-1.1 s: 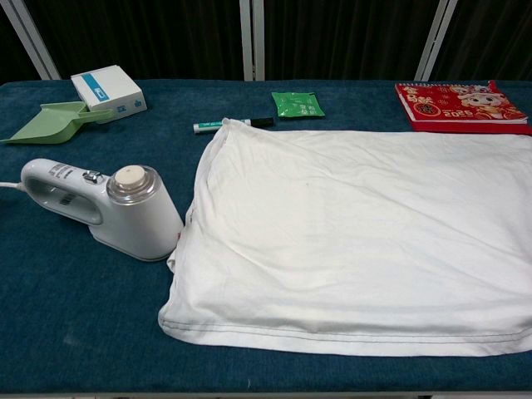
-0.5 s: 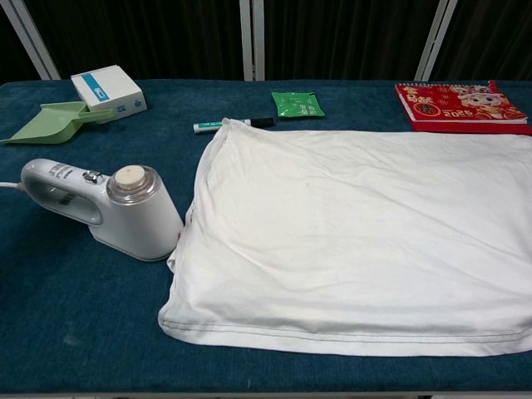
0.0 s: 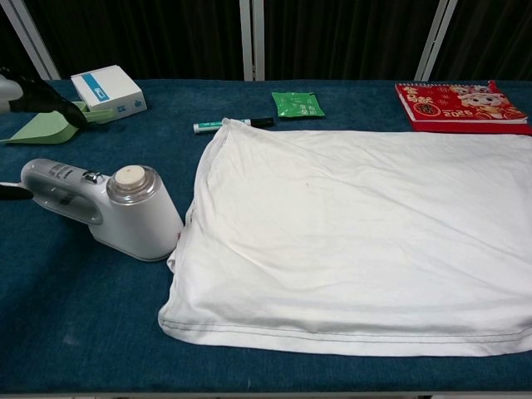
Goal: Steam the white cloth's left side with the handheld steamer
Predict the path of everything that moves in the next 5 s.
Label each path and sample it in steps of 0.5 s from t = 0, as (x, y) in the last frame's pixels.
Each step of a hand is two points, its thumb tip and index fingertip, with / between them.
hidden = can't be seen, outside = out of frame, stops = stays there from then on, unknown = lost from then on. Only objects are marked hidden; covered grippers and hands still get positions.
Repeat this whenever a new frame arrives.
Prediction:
white handheld steamer: (111, 209) (111, 209) (110, 210) (108, 213) (108, 206) (135, 167) (214, 114) (273, 159) (261, 163) (184, 133) (230, 147)
left robot hand: (32, 195)/(87, 127) (66, 220)/(105, 168) (81, 223)/(109, 179) (90, 220)/(110, 184) (95, 212)/(113, 177) (120, 169)/(132, 132) (197, 123)/(196, 76) (256, 162)/(269, 124) (250, 170)/(253, 136) (177, 140)/(179, 108) (217, 157)/(221, 118)

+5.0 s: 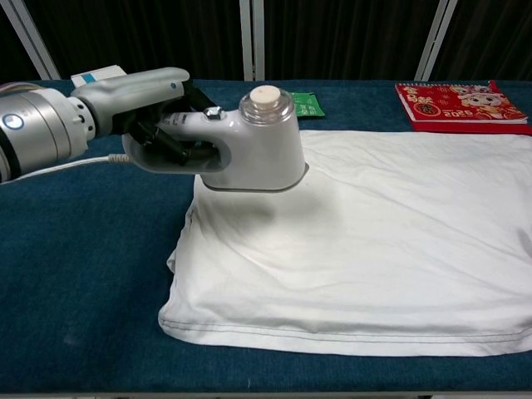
white handheld steamer: (227, 142) (273, 217) (201, 202) (160, 146) (305, 138) (329, 148) (257, 120) (186, 101) (105, 107) (79, 150) (85, 153)
green and white marker with black cap: (234, 126) (234, 126) (234, 126) (234, 126) (234, 126) (234, 126) (234, 126) (233, 115) stops
left robot hand: (214, 152)/(218, 113) (259, 224)/(263, 181) (190, 213)/(193, 174) (152, 159)/(149, 122) (292, 149)/(293, 109) (314, 153)/(319, 122) (245, 128)/(244, 99) (177, 112)/(171, 80) (100, 120)/(87, 85) (71, 164)/(60, 121) (67, 172)/(65, 113)

